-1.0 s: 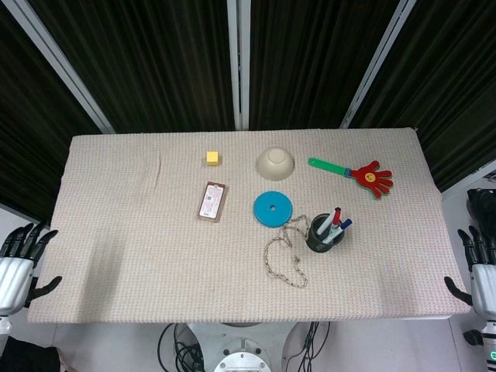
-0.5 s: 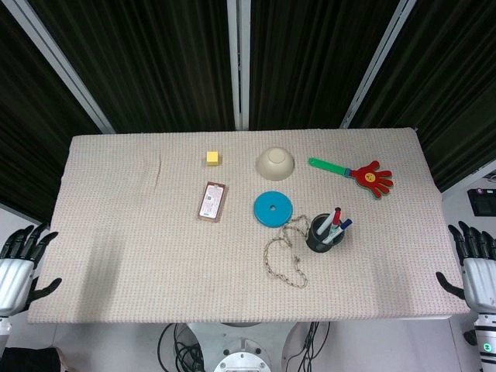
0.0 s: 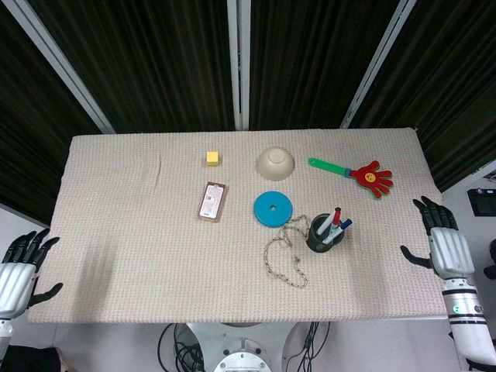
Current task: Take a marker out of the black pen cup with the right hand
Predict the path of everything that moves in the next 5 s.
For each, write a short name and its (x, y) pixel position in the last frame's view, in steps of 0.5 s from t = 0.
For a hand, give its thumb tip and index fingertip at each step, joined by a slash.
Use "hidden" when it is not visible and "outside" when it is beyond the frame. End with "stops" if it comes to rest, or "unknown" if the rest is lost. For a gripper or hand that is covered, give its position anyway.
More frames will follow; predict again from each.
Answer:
white marker with blue cap: (335, 233) (335, 233) (335, 233) (335, 233) (335, 232) (335, 231) (337, 227) (351, 220) (375, 216) (383, 219) (373, 237)
left robot hand: (62, 284)/(59, 238) (60, 284)/(57, 238) (55, 283)/(51, 237) stops
right robot hand: (401, 246)/(414, 200) (374, 235)/(375, 208) (354, 230)/(352, 212) (347, 229)/(345, 214) (347, 228)/(345, 218) (347, 228)/(346, 221) (348, 225)/(347, 219) (365, 221)/(364, 213) (391, 218)/(390, 210) (393, 221)/(392, 214) (377, 237)/(377, 221)

